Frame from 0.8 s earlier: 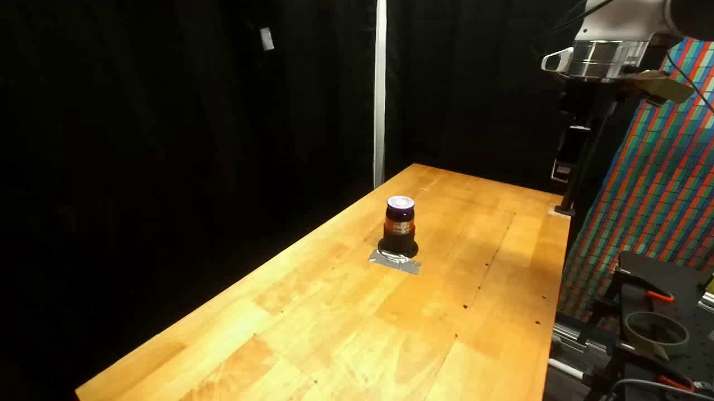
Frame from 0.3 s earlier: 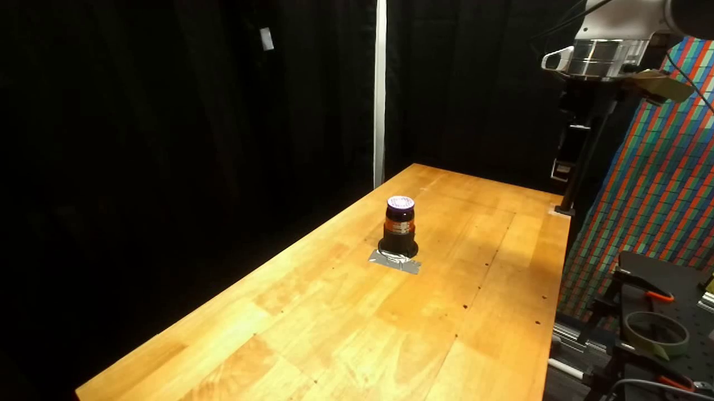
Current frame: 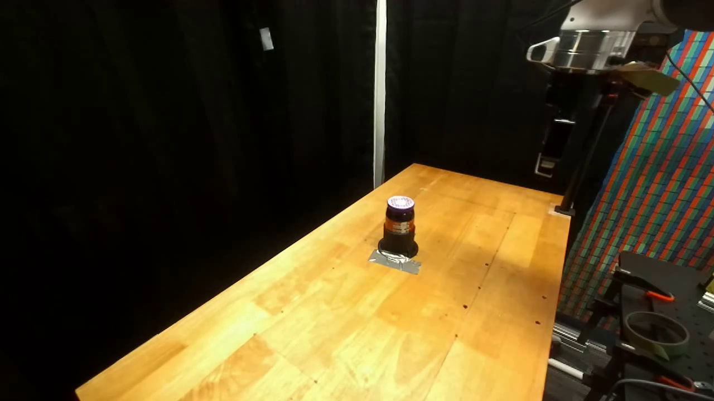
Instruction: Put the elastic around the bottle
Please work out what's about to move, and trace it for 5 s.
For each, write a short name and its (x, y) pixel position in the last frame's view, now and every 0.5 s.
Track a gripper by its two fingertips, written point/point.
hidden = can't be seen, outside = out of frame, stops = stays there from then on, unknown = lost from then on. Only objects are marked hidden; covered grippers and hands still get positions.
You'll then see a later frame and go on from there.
white elastic band: (542, 165) (456, 172) (408, 184) (393, 194) (392, 201) (397, 201) (400, 204) (403, 210) (405, 216) stops
gripper: (543, 161)/(541, 178) (464, 160)/(453, 179) (411, 178)/(396, 195) (400, 188)/(385, 204) (399, 196)/(385, 213) (405, 202)/(392, 216) (410, 202)/(397, 213) (427, 208)/(415, 219) (427, 213)/(415, 226) (423, 220)/(409, 237) (427, 223)/(418, 233)

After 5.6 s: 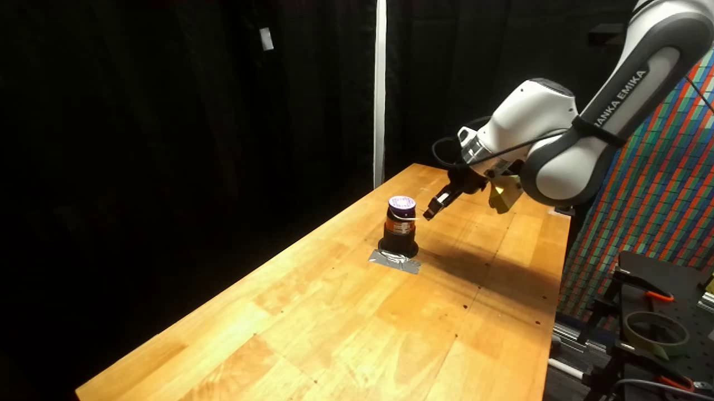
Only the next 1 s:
white elastic band: (403, 213) (400, 224) (394, 250)

